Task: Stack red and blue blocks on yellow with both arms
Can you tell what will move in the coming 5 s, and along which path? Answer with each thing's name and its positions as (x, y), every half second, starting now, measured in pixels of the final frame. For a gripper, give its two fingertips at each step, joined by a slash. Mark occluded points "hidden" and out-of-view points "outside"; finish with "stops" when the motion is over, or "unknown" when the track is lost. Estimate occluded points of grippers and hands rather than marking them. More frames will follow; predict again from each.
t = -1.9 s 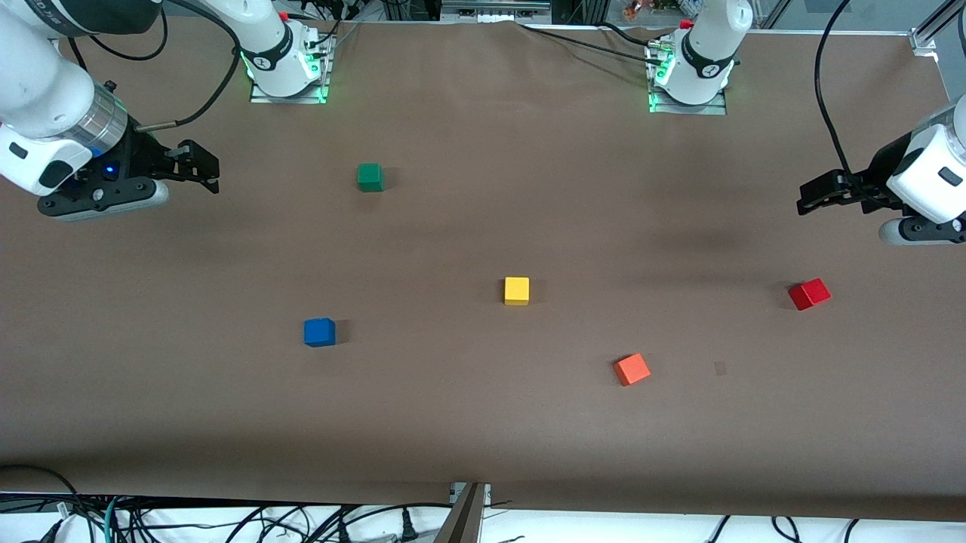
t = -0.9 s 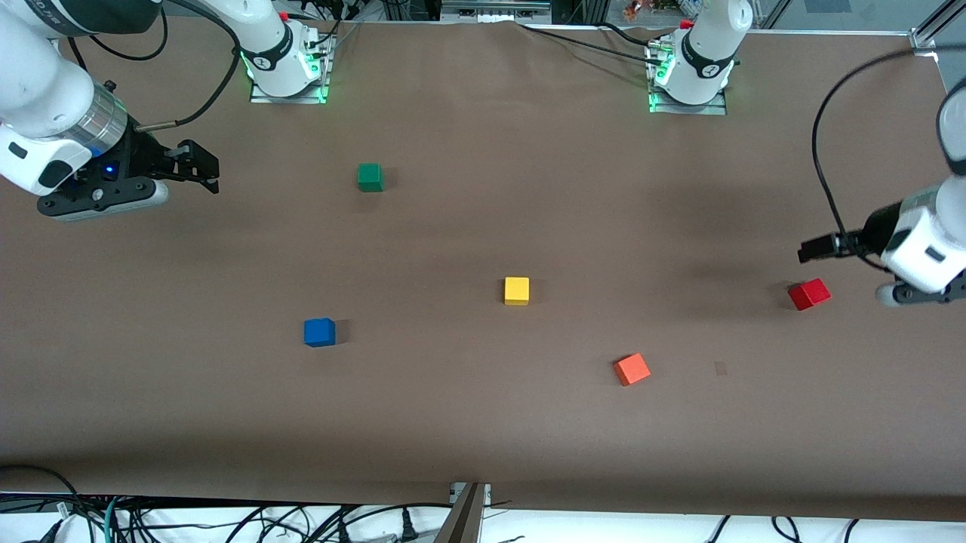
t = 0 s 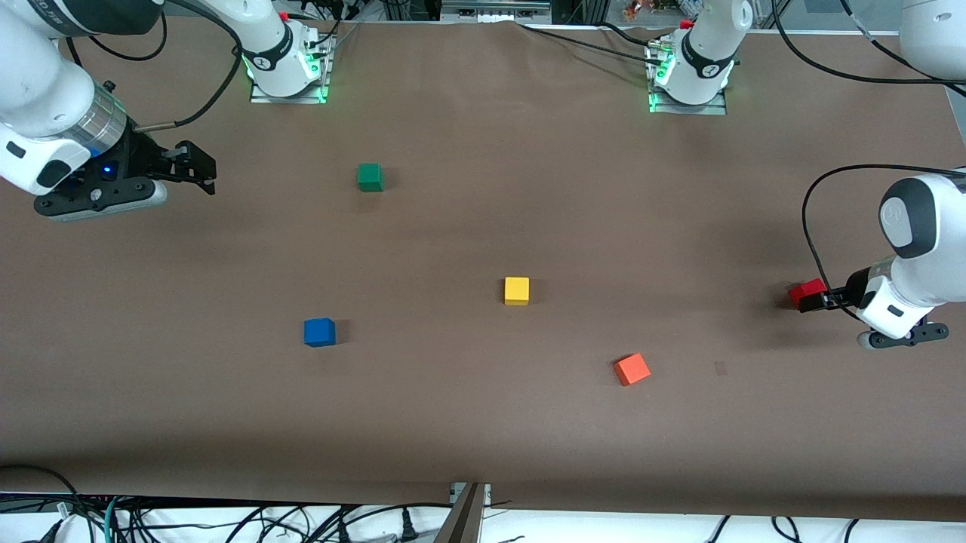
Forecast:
red block: (809, 294) (808, 294) (807, 294) (806, 295) (807, 298) (712, 292) (612, 286) (528, 281) (522, 283) stops
blue block: (318, 332) (318, 332) (318, 332) (318, 332) (318, 332) (317, 334) (315, 336) (313, 337) (301, 320) (310, 306) (326, 300)
robot's left gripper: (802, 308)/(846, 300) (805, 305)/(844, 296) (801, 304)/(838, 294) (796, 298)/(825, 290) (798, 299)/(819, 293) (724, 320)/(750, 321) (572, 285)/(598, 285) (500, 275)/(525, 275) (496, 274)/(520, 275) (503, 277)/(527, 279) (506, 278)/(530, 279)
robot's right gripper: (149, 202)/(210, 191) (159, 207)/(219, 195) (198, 254)/(249, 244) (247, 314)/(291, 306) (294, 315)/(333, 314) (295, 322)/(334, 321) (305, 333)/(331, 332) (303, 339)/(326, 338) (283, 323)/(309, 321) (296, 308)/(324, 304) (310, 301)/(339, 296)

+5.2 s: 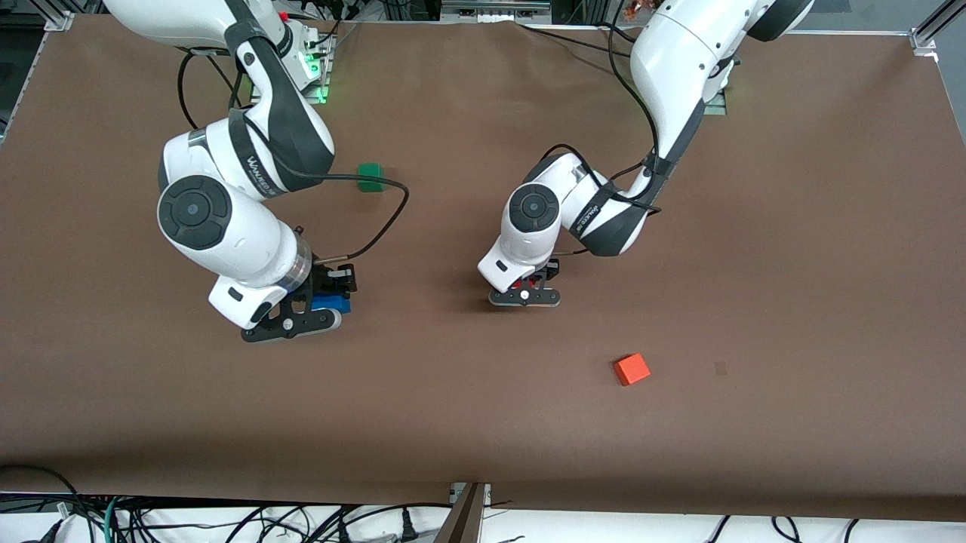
blue block: (331, 299) (345, 297) (365, 296) (373, 293) (406, 278) hidden hidden (519, 273) stops
robot's left gripper: (506, 279)/(530, 279) (508, 282)/(532, 282) (503, 283)/(532, 283) (545, 305)/(591, 300) (719, 286)/(777, 279) (832, 248)/(895, 245) (817, 237)/(878, 236) (817, 237)/(877, 236) (816, 237)/(876, 236) (810, 237)/(870, 236) (807, 236)/(867, 236)
robot's right gripper: (315, 300)/(345, 295) (329, 296)/(359, 293) (351, 294)/(380, 292) (352, 293)/(380, 292) (444, 262)/(471, 264) (500, 260)/(525, 260) (506, 266)/(532, 265) (504, 272)/(530, 271) (504, 273)/(539, 271) (493, 272)/(538, 270) (407, 251)/(458, 255)

